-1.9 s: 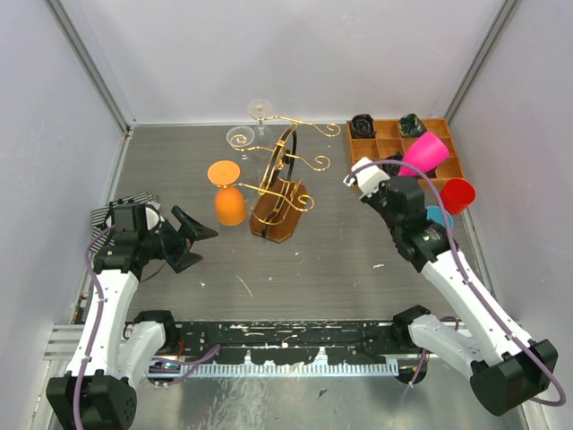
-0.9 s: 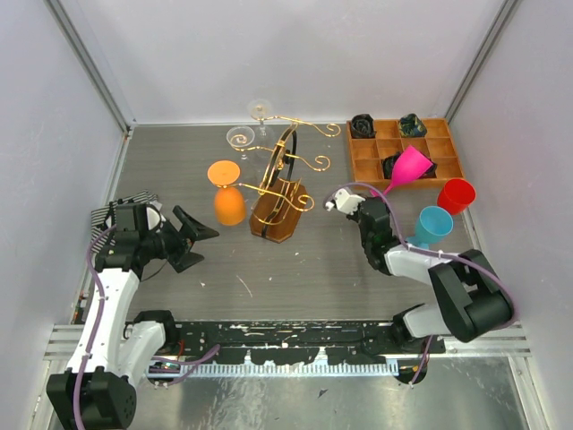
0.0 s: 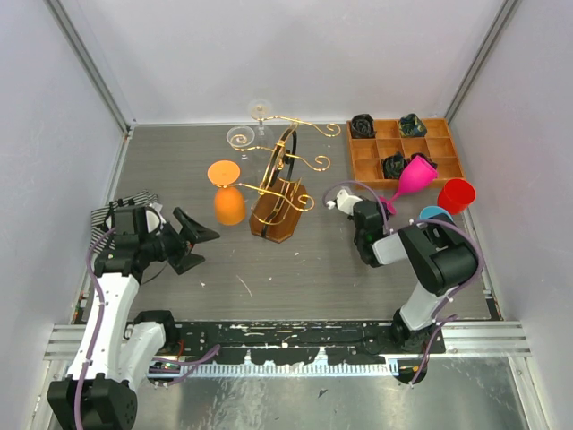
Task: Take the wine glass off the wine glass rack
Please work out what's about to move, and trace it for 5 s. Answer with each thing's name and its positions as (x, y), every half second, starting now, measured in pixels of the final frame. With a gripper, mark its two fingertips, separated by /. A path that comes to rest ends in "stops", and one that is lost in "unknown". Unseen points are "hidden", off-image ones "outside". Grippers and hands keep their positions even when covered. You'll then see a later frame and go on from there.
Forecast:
pink plastic wine glass: (411, 181) (413, 180) (404, 184) (400, 184) stops
robot's left gripper: (204, 257)/(218, 235) (204, 259)/(217, 236) (204, 259)/(217, 236) (204, 259)/(217, 236) (204, 260)/(216, 237) (203, 261)/(216, 238) (203, 261)/(216, 238) (204, 263)/(217, 240) (204, 265)/(216, 241) (173, 219)/(190, 196) (179, 172)/(190, 154)
robot's right gripper: (383, 203)/(383, 203) (385, 200)/(385, 200) (382, 209)/(384, 207) (373, 210)/(379, 203) (351, 216)/(357, 208) (343, 245)/(349, 240) (344, 254)/(374, 255) (334, 163)/(359, 172) (273, 108)/(290, 115) (284, 116)/(297, 121) (299, 111)/(316, 114)

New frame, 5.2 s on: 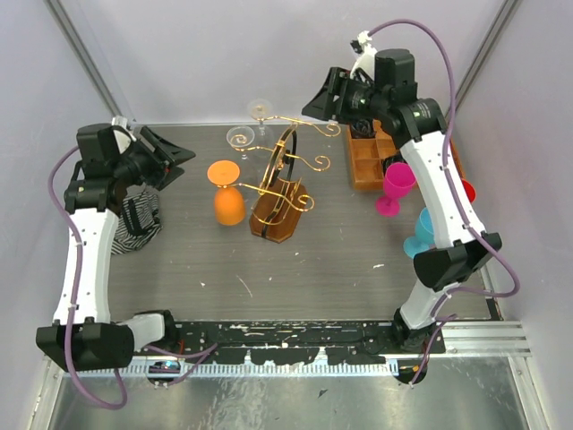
orange plastic wine glass: (227, 193) (227, 193) (218, 194) (209, 195) (222, 194) (229, 176) (157, 157) (140, 155) (134, 145) (131, 155) (135, 175)
robot's left gripper: (184, 169)/(194, 153) (207, 173)/(219, 157) (218, 168)/(220, 166) (211, 168)/(211, 168) (219, 171)/(219, 171) (224, 152)/(224, 152) (155, 126)/(155, 126) (168, 147)/(168, 147) (166, 140)/(166, 140) (161, 152)/(161, 152) (171, 172)/(171, 172)
robot's right gripper: (304, 111)/(321, 114) (317, 118)/(334, 121) (329, 119)/(346, 123) (329, 123)/(345, 128) (331, 127)/(347, 133) (333, 130)/(349, 135) (336, 133)/(354, 139) (333, 136)/(352, 142) (327, 143)/(346, 148) (323, 145)/(341, 150) (322, 151)/(340, 156)

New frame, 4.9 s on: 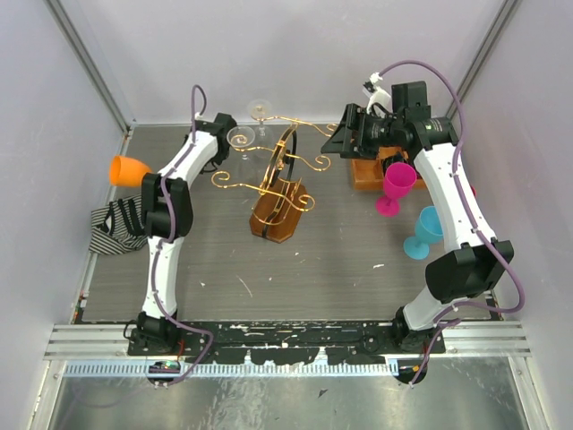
orange plastic wine glass: (136, 174) (136, 168) (151, 131) (152, 112) (155, 112) (174, 120) (164, 126) (162, 140) (161, 142) (163, 139) (172, 134)
robot's left gripper: (170, 171)/(170, 171) (163, 158)/(163, 158) (184, 133)/(184, 133) (189, 118)/(189, 118) (189, 116)/(189, 116) (205, 131)/(205, 131) (193, 131)/(193, 131) (193, 147)/(193, 147) (190, 148)/(190, 148) (190, 153)/(194, 155) (191, 155)/(198, 160)
robot's right gripper: (322, 151)/(339, 155) (322, 151)/(339, 155) (321, 151)/(338, 156) (317, 153)/(334, 157) (313, 157)/(330, 161) (313, 159)/(330, 163) (310, 161)/(328, 165) stops

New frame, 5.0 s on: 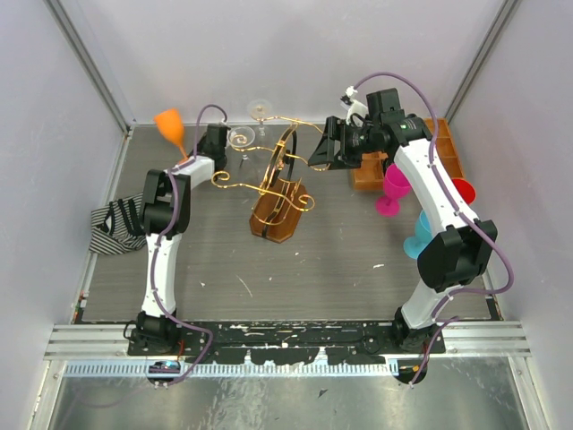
orange plastic wine glass: (173, 133) (159, 143) (145, 148) (149, 143) (146, 152) (148, 160) (148, 163) (148, 170) (153, 171) (159, 166) (159, 166)
robot's left gripper: (190, 155)/(198, 160) (189, 151)/(189, 151) (177, 153)/(177, 153) (178, 159)/(179, 159) (174, 163)/(174, 163) (170, 179)/(170, 179) (169, 181)/(171, 183) (168, 177)/(175, 182) (170, 174)/(178, 179) (173, 163)/(186, 170) (190, 149)/(212, 154)

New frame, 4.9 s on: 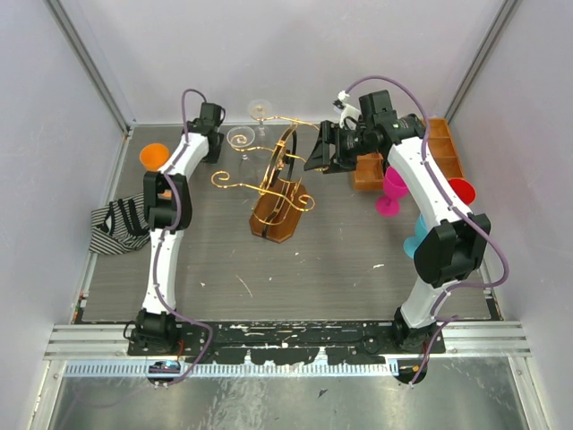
gold wire rack with wooden base: (278, 184) (278, 184) (278, 184) (278, 184) (287, 179) (302, 167) (314, 147) (305, 138) stops
clear wine glass: (262, 133) (262, 133) (262, 133) (262, 133) (259, 133) (256, 138) (259, 149) (248, 144) (244, 143) stops
clear champagne flute: (246, 162) (246, 162) (246, 162) (246, 162) (251, 162) (268, 163) (299, 160) (288, 152) (284, 150) stops
robot's left gripper: (184, 153)/(205, 159) (191, 138)/(215, 139) (177, 115)/(205, 112) (172, 135)/(201, 130) (170, 150)/(200, 143) (195, 168)/(223, 162) (196, 168)/(223, 163) (196, 173)/(223, 168) stops
robot's right gripper: (305, 169)/(322, 172) (308, 163)/(326, 166) (320, 150)/(342, 152) (260, 152)/(285, 148) (265, 168)/(287, 163) (307, 148)/(325, 140) (318, 121)/(337, 110) (304, 109)/(323, 100) (304, 115)/(328, 105) (311, 103)/(329, 97) (288, 128)/(302, 130)

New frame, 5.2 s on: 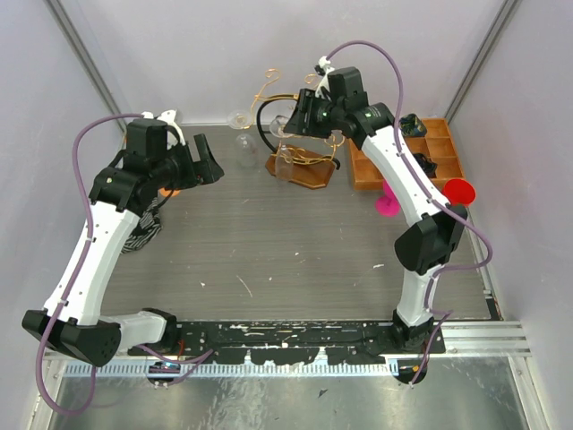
robot's right gripper: (285, 130)/(299, 132) (283, 134)/(295, 136) (286, 131)/(299, 133) (285, 126)/(298, 128) (284, 128)/(295, 130) (286, 125)/(298, 127) (286, 125)/(297, 127) (286, 126)/(296, 127) (291, 125)/(295, 126) (290, 124)/(291, 124) (285, 127)/(288, 127)

